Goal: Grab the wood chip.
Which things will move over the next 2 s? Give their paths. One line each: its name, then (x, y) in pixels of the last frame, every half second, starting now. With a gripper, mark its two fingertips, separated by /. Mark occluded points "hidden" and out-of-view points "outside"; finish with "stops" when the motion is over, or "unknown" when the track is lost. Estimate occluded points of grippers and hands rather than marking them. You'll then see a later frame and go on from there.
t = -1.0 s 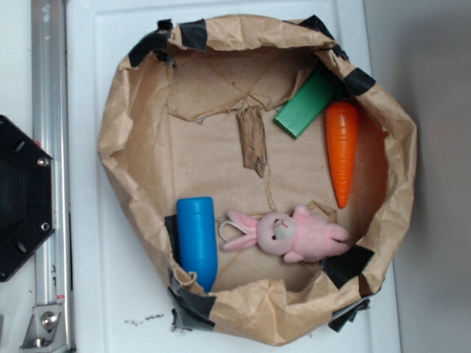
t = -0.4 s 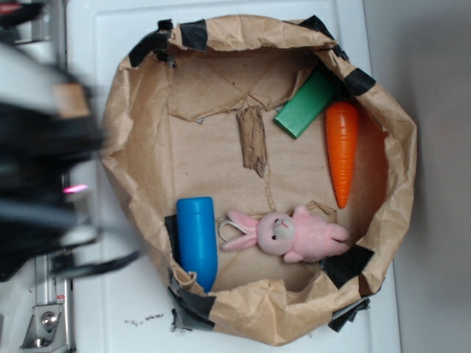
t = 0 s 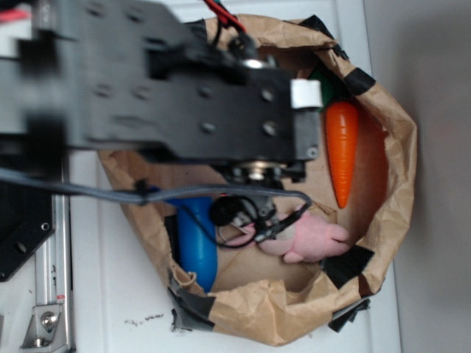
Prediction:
brown wood chip: hidden hidden (252, 140) (258, 135) (266, 139)
orange toy carrot: (341, 149) (341, 149) (341, 149) (343, 151) (347, 158)
black robot gripper: (266, 227)/(241, 48) (286, 212)/(228, 79) (305, 188)/(255, 76) (319, 177)/(274, 72) (323, 176)/(283, 76)

